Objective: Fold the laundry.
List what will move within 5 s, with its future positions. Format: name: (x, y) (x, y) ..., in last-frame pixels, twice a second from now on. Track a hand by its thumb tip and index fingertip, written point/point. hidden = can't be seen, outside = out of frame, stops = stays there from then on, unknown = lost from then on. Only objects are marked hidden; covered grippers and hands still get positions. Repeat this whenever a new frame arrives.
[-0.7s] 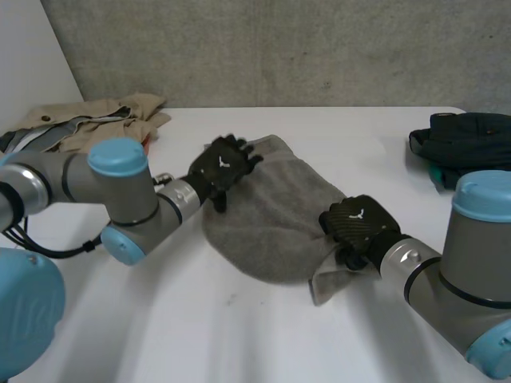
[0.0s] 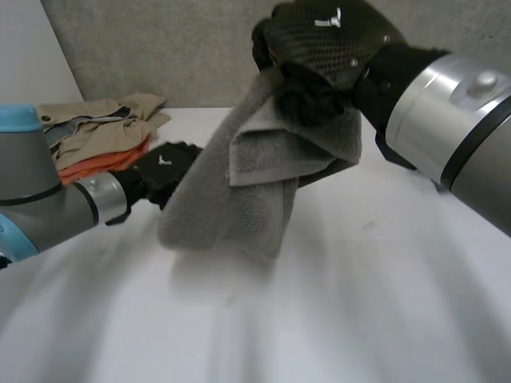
gray towel: (254, 166) (256, 192) (259, 219) (259, 224) (258, 219) (258, 218) (248, 144) (235, 72) (244, 184) (236, 185) (233, 186)
left robot hand: (167, 209)/(205, 165) (188, 216)/(215, 169) (208, 222)/(226, 172) (171, 249)/(195, 190) (183, 231)/(199, 194) (193, 207)/(202, 187) (184, 201)/(194, 183) outside (164, 197)/(171, 176) (157, 191)/(164, 171) (156, 190)/(163, 168)
right robot hand: (284, 97)/(267, 69) (312, 139)/(292, 98) (339, 181)/(317, 127) (344, 290)/(321, 221) (317, 284)/(300, 242) (320, 238)/(308, 218) (348, 217)/(334, 199) outside (354, 223)/(348, 192) (334, 232)/(336, 195) (326, 205)/(327, 188)

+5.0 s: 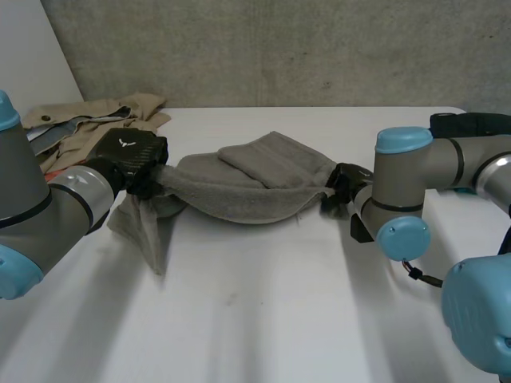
gray towel: (233, 186) (262, 213) (267, 129) (253, 120) (253, 185) (254, 190) (255, 194) (260, 214) (266, 235) (271, 248) (278, 235)
left robot hand: (156, 190)/(163, 168) (158, 209)/(168, 189) (160, 221)/(171, 201) (149, 219)/(168, 172) (141, 230)/(160, 187) (130, 242)/(149, 208) (127, 237)/(143, 211) (117, 244)/(133, 223) (108, 252)/(124, 235) (109, 246)/(127, 225) (142, 198)/(167, 149)
right robot hand: (326, 205)/(327, 188) (379, 211)/(369, 196) (411, 214)/(394, 201) (378, 207)/(366, 190) (387, 210)/(376, 194) (398, 215)/(389, 200) (400, 224)/(389, 206) (414, 237)/(398, 222) (427, 251)/(408, 237) (432, 251)/(411, 235) (410, 207)/(394, 180)

